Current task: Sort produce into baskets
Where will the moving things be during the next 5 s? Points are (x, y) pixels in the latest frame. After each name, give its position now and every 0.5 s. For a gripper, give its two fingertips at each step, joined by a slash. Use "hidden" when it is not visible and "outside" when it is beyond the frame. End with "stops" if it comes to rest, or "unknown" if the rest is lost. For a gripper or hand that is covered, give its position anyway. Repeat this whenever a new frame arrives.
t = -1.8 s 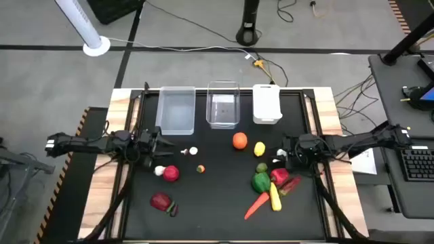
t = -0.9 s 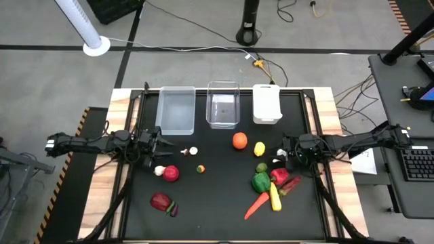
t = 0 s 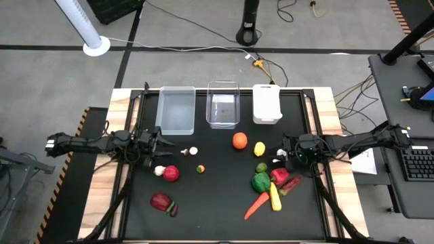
robot's left gripper: (175, 147)/(174, 154) (175, 147)/(174, 154) (175, 147)/(174, 154) (166, 135)/(161, 139) (170, 140)/(172, 144) (177, 142)/(182, 146) (183, 153)/(187, 158) (170, 163)/(176, 173) (168, 165)/(174, 176) (170, 165)/(175, 176) (171, 167)/(176, 176)
robot's right gripper: (269, 158)/(269, 151) (269, 157)/(268, 150) (266, 152)/(267, 149) (265, 138)/(265, 134) (270, 132)/(273, 129) (271, 130)/(274, 126) (271, 129)/(274, 126) (270, 130)/(273, 126) (265, 134)/(270, 129) stops

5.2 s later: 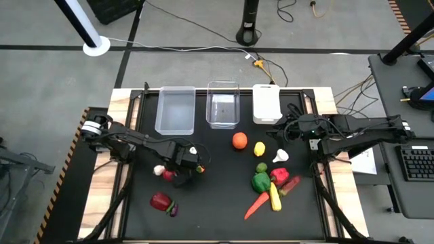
red tomato: (170, 174) (174, 173) (177, 172) (179, 173) (178, 174) hidden (213, 102) (217, 96) (219, 102) (218, 114) (218, 119)
robot's left gripper: (172, 168)/(176, 175) (175, 167)/(178, 174) (179, 166)/(180, 170) (175, 166)/(183, 177) (177, 168)/(184, 178) (188, 155)/(193, 164) (212, 89)/(218, 96) (214, 96)/(220, 102) (217, 96)/(224, 103) (215, 95)/(222, 103) (207, 102)/(213, 112)

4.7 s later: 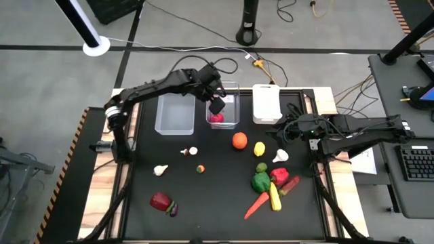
orange: (239, 140) (239, 140) (239, 140) (239, 140) (239, 140) (239, 141) (227, 137) (221, 111) (219, 97) (219, 104) (220, 108)
robot's left gripper: (213, 96)/(220, 104) (195, 107)/(201, 117) (183, 111)/(187, 120) (182, 110)/(185, 119) (183, 109)/(187, 119) (186, 110)/(190, 119) (185, 109)/(190, 118) (185, 109)/(189, 117) (182, 112)/(187, 118) (172, 127)/(178, 133) (158, 141)/(165, 147)
robot's right gripper: (266, 133)/(271, 127) (255, 136)/(261, 131) (242, 135)/(251, 131) (239, 141)/(250, 134) (235, 140)/(247, 134) (234, 143)/(244, 138) (232, 147)/(239, 142) (218, 103)/(226, 100) (217, 98)/(224, 94) (217, 101)/(224, 96) (217, 103)/(225, 98)

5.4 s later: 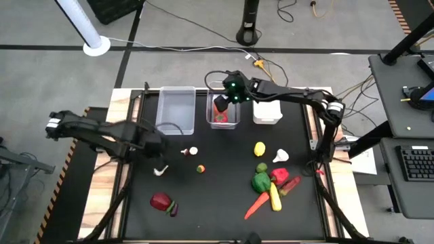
white garlic bulb: (160, 170) (160, 170) hidden hidden (189, 113) (194, 114) (199, 113) (202, 113) (205, 111) (218, 104) hidden
robot's left gripper: (153, 157)/(160, 164) (154, 165)/(160, 173) (159, 169)/(162, 174) (171, 165)/(174, 169) (184, 118)/(186, 123) (196, 112)/(196, 118) (202, 112)/(202, 118) (201, 111)/(202, 118) (197, 111)/(200, 123) (184, 111)/(190, 120) (183, 110)/(189, 120)
robot's right gripper: (216, 101)/(225, 95) (216, 99)/(225, 93) (216, 100)/(224, 94) (219, 101)/(227, 95) (209, 110)/(213, 100) (200, 115)/(201, 101) (200, 113)/(200, 104) (200, 107)/(200, 107) (203, 104)/(203, 103) (216, 96)/(216, 96) (251, 88)/(251, 88)

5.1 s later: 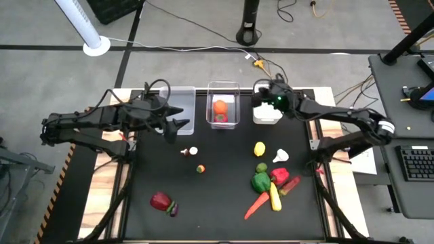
small orange-green fruit: (201, 169) (201, 169) (201, 169) (201, 169) (201, 169) (201, 169) (201, 169) (201, 169) (202, 164) (207, 140) (212, 113)
robot's left gripper: (184, 111)/(189, 120) (183, 108)/(189, 118) (179, 115)/(186, 123) (179, 124)/(185, 133) (188, 134)/(191, 145) (202, 150)/(202, 161) (201, 163)/(201, 174) (201, 165)/(201, 173) (201, 166)/(201, 171) (205, 137)/(206, 142) (218, 104)/(219, 108)
robot's right gripper: (260, 89)/(260, 89) (265, 96)/(265, 96) (258, 101)/(260, 101) (255, 104)/(259, 104) (254, 100)/(260, 100) (254, 100)/(259, 100) (252, 105)/(257, 104) (253, 105)/(257, 104) (253, 105)/(257, 104) (251, 107)/(256, 106) (254, 112)/(259, 111)

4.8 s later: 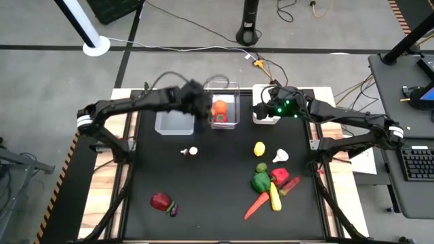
green cabbage: (261, 182) (261, 182) (261, 182) (261, 182) (261, 182) (261, 182) (261, 182) (259, 182) (249, 170) (249, 122) (254, 89)
robot's left gripper: (213, 109)/(214, 113) (217, 110)/(218, 114) (217, 108)/(219, 114) (216, 108)/(219, 117) (210, 95)/(213, 104) (196, 84)/(199, 95) (195, 85)/(198, 96) (195, 85)/(198, 95) (195, 85)/(198, 95) (193, 82)/(197, 91) (181, 72)/(188, 81)
robot's right gripper: (250, 108)/(254, 107) (266, 123)/(272, 121) (267, 137)/(273, 136) (264, 164)/(274, 161) (254, 184)/(266, 178) (256, 185)/(268, 178) (255, 185)/(266, 176) (254, 181)/(262, 174) (248, 172)/(256, 167) (242, 121)/(250, 118) (256, 83)/(265, 80)

